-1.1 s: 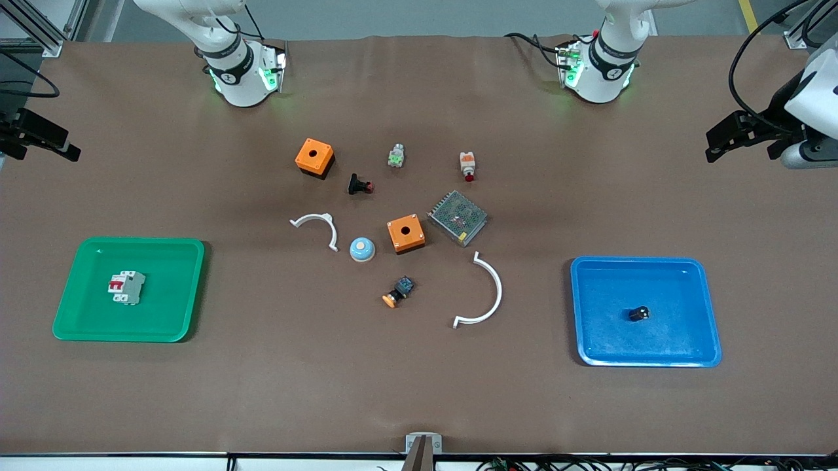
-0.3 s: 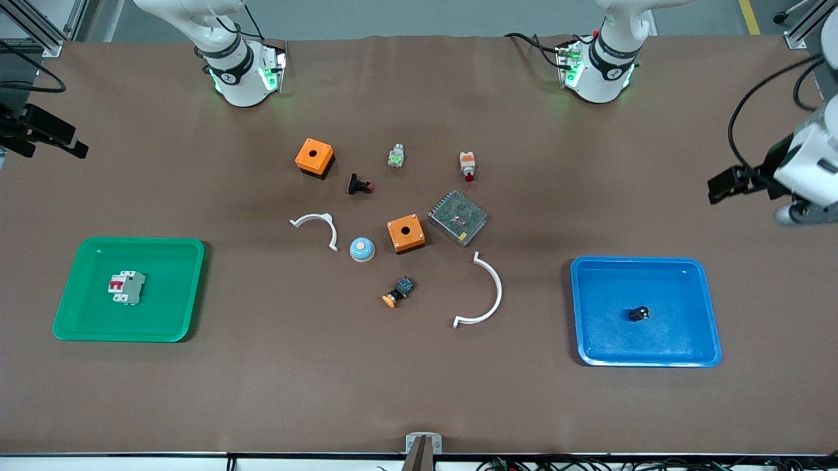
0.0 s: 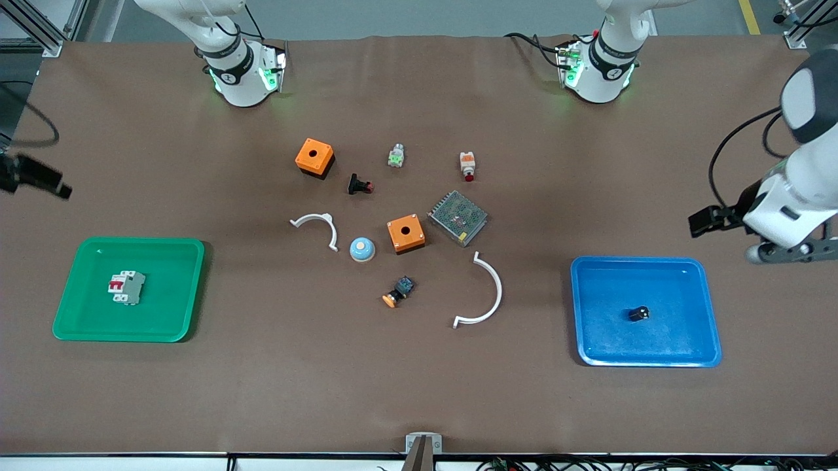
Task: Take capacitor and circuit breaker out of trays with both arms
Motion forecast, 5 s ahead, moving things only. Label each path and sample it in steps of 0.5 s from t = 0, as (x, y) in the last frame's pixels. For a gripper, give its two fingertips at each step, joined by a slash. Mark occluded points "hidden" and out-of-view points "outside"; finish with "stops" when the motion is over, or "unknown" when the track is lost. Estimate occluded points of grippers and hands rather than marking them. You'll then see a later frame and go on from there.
white and red circuit breaker: (126, 288) (126, 288) (126, 288) (126, 288) (126, 288) (128, 291) (195, 286) (260, 285) (282, 290) (289, 292) (289, 292)
small black capacitor: (638, 314) (638, 314) (638, 314) (638, 314) (638, 314) (633, 309) (623, 299) (553, 279) (488, 262) (450, 264) hidden
robot's left gripper: (693, 235)/(742, 231) (644, 278)/(683, 275) (629, 297)/(659, 296) (627, 311)/(653, 309) (627, 315)/(651, 313) (634, 317)/(647, 316) (636, 308)/(650, 307) (555, 283)/(568, 278) (495, 264)/(507, 259) (459, 267)/(470, 261) (452, 275)/(462, 269)
robot's right gripper: (19, 191)/(68, 197) (56, 277)/(96, 280) (78, 290)/(115, 290) (98, 288)/(133, 288) (119, 289)/(137, 289) (102, 293)/(118, 292) (174, 289)/(191, 289) (255, 286)/(270, 286) (278, 291)/(292, 291) (271, 296)/(297, 297) (216, 297)/(255, 294)

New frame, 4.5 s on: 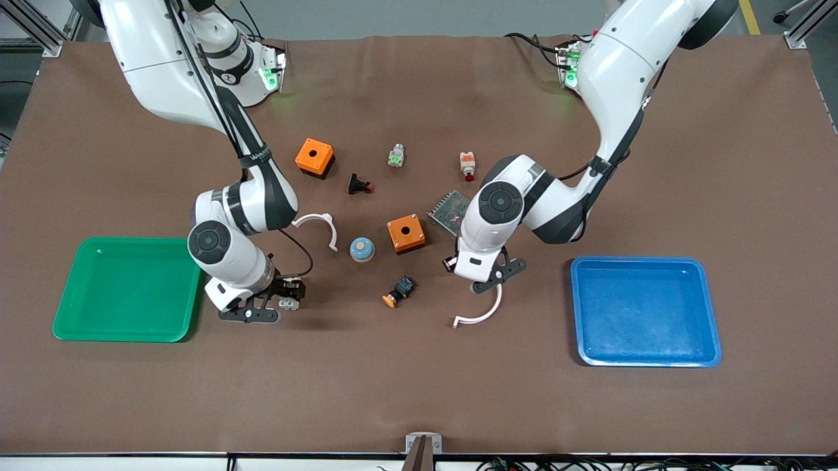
small black capacitor: (450, 264) hidden hidden hidden hidden (460, 279) stops
robot's left gripper: (459, 267)/(470, 261) (452, 274)/(462, 269) (454, 281)/(466, 275) (450, 292)/(482, 278) (544, 289)/(586, 274) (652, 254)/(705, 245) (730, 189)/(789, 186) (729, 160)/(788, 157) (709, 155)/(767, 152) (699, 152)/(756, 150) (702, 145)/(758, 142)
robot's right gripper: (271, 296)/(297, 297) (218, 297)/(257, 294) (87, 244)/(135, 243) (37, 220)/(90, 221) (42, 217)/(94, 218) (21, 177)/(77, 177) (30, 152)/(84, 155) (34, 153)/(88, 155) (36, 150)/(90, 151) (40, 144)/(93, 145) (41, 144)/(95, 146)

